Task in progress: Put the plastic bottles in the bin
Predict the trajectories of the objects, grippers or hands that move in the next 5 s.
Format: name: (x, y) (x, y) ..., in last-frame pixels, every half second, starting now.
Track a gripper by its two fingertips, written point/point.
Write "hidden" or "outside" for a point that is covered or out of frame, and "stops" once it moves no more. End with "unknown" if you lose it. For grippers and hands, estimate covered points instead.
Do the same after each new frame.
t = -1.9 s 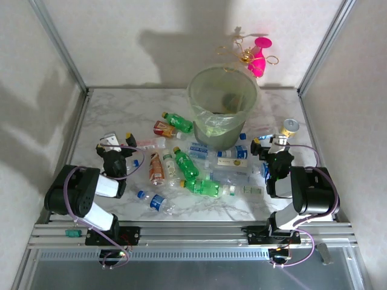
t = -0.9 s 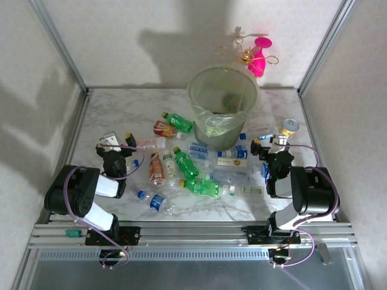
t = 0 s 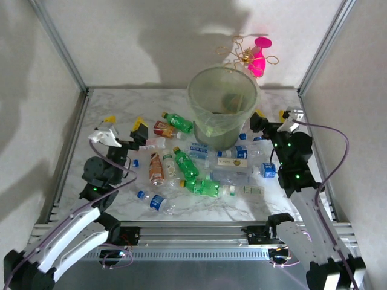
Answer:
clear Pepsi bottle with blue cap: (119, 167) (119, 167) (119, 167) (119, 167) (117, 164) (118, 154) (144, 111) (184, 83) (197, 84) (201, 85) (220, 82)
robot's left gripper: (114, 116)/(139, 117) (99, 143)/(118, 126) (111, 178)/(116, 155) (111, 174)/(114, 154) (114, 169)/(117, 159) (111, 160)/(115, 151) (142, 105)/(146, 97) (185, 81)/(188, 77) (198, 81)/(199, 78) (195, 83)/(201, 78) (139, 81)/(154, 73)
robot's right gripper: (256, 110)/(278, 112) (253, 120)/(273, 126) (257, 125)/(277, 135) (257, 118)/(276, 127) (268, 103)/(286, 113) (261, 94)/(280, 103) (220, 84)/(232, 86) (196, 92)/(203, 92) (192, 96)/(193, 98) (194, 95)/(196, 96) (214, 82)/(224, 85)

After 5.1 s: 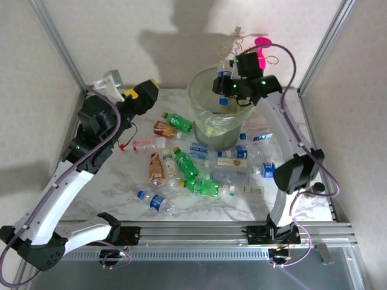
clear Pepsi bottle with blue cap: (224, 81) (222, 98) hidden hidden hidden hidden hidden hidden hidden hidden hidden
brown coffee bottle: (157, 169) (157, 169) (157, 169) (157, 169) (157, 169) (157, 169) (157, 169) (157, 169) (155, 169) (155, 138) (172, 109)
robot's left gripper: (138, 88)/(154, 81) (131, 100)/(149, 93) (129, 105)/(147, 98) (126, 105)/(145, 97) (122, 104)/(140, 95) (124, 124)/(139, 114) (140, 169)/(154, 161) (147, 171)/(161, 165) (149, 170)/(159, 166) (145, 149)/(155, 145) (168, 109)/(177, 107)
robot's right gripper: (216, 88)/(226, 90) (214, 104)/(224, 105) (214, 112)/(224, 112) (209, 116)/(225, 116) (213, 99)/(230, 100) (221, 97)/(237, 97) (230, 113)/(247, 112) (231, 118)/(248, 117) (230, 118)/(248, 117) (228, 108)/(245, 107) (196, 96)/(209, 90)

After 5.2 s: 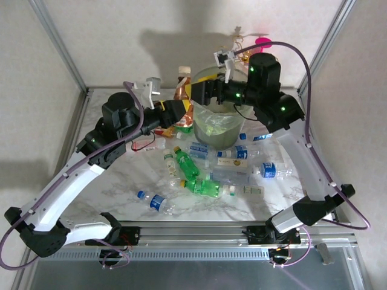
brown coffee bottle: (183, 98) (190, 101) (204, 92) (232, 85) hidden hidden hidden hidden hidden hidden hidden
robot's left gripper: (179, 102)/(187, 102) (186, 104)/(194, 105) (172, 100)/(188, 102) (141, 101)/(160, 98) (138, 105)/(157, 102) (135, 111)/(154, 108) (132, 112)/(151, 109) (131, 113)/(151, 109) (131, 118)/(150, 112) (130, 147)/(144, 135) (128, 182)/(137, 166)
robot's right gripper: (186, 89)/(198, 83) (182, 84)/(186, 82) (198, 76)/(203, 76) (231, 69)/(238, 71) (216, 91)/(223, 91) (219, 108)/(226, 110) (220, 111)/(229, 114) (220, 108)/(230, 112) (219, 84)/(231, 88) (220, 87)/(230, 89) (227, 88)/(239, 89)

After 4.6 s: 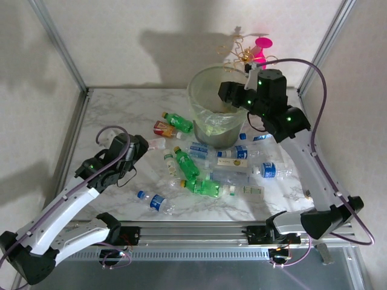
clear water bottle with blue label: (157, 202) (157, 202) (157, 202) (157, 202) (158, 201) (158, 199) (159, 196) (164, 157) (170, 124) (178, 111) (184, 104)
robot's left gripper: (128, 154)/(141, 141) (129, 186)/(138, 170) (128, 199)/(138, 182) (131, 204)/(142, 188) (135, 202)/(144, 188) (139, 197)/(144, 189) (141, 190)/(144, 185) (141, 146)/(144, 141) (153, 97)/(156, 94) (165, 77)/(168, 75) (174, 72)/(178, 72)
robot's right gripper: (221, 87)/(232, 89) (229, 88)/(241, 89) (235, 90)/(247, 92) (236, 95)/(247, 97) (237, 96)/(249, 98) (237, 97)/(248, 99) (237, 98)/(249, 100) (235, 89)/(247, 90) (207, 94)/(216, 93) (176, 105)/(187, 98) (168, 111)/(176, 104)

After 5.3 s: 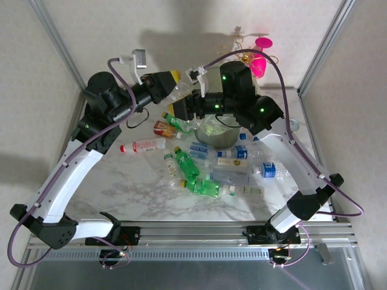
clear water bottle with blue label: (184, 105) (198, 94) (222, 85) (220, 97) (220, 101) hidden hidden hidden hidden hidden hidden
robot's left gripper: (176, 73)/(179, 73) (145, 61)/(164, 58) (127, 84)/(148, 79) (125, 93)/(146, 89) (121, 96)/(142, 92) (120, 98)/(140, 94) (120, 98)/(141, 93) (119, 99)/(140, 89) (126, 108)/(145, 95) (139, 133)/(157, 119) (137, 147)/(153, 132)
robot's right gripper: (169, 108)/(175, 103) (183, 96)/(192, 93) (211, 85)/(221, 87) (209, 96)/(219, 100) (206, 103)/(214, 109) (201, 105)/(212, 116) (204, 98)/(216, 108) (215, 79)/(235, 86) (232, 105)/(252, 108) (236, 138)/(253, 140) (187, 169)/(202, 161)

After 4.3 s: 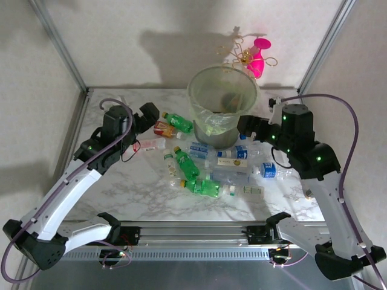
green soda bottle with yellow cap: (186, 164) (186, 164) (186, 164) (186, 164) (184, 165) (183, 161) (182, 154) (170, 132) (211, 84) (224, 88) (225, 100)
robot's left gripper: (134, 120)/(152, 107) (144, 142)/(161, 128) (123, 150)/(137, 133) (115, 148)/(130, 132) (113, 144)/(129, 129) (114, 143)/(130, 128) (115, 138)/(131, 125) (128, 111)/(142, 101) (144, 101)/(155, 93) (144, 109)/(156, 101) (144, 114)/(157, 106)
robot's right gripper: (240, 120)/(259, 123) (207, 160)/(224, 155) (178, 169)/(191, 162) (181, 162)/(193, 156) (182, 167)/(193, 162) (180, 172)/(192, 166) (179, 166)/(189, 160) (166, 144)/(176, 138) (197, 87)/(209, 86) (222, 89)/(232, 94) (217, 104)/(227, 110)

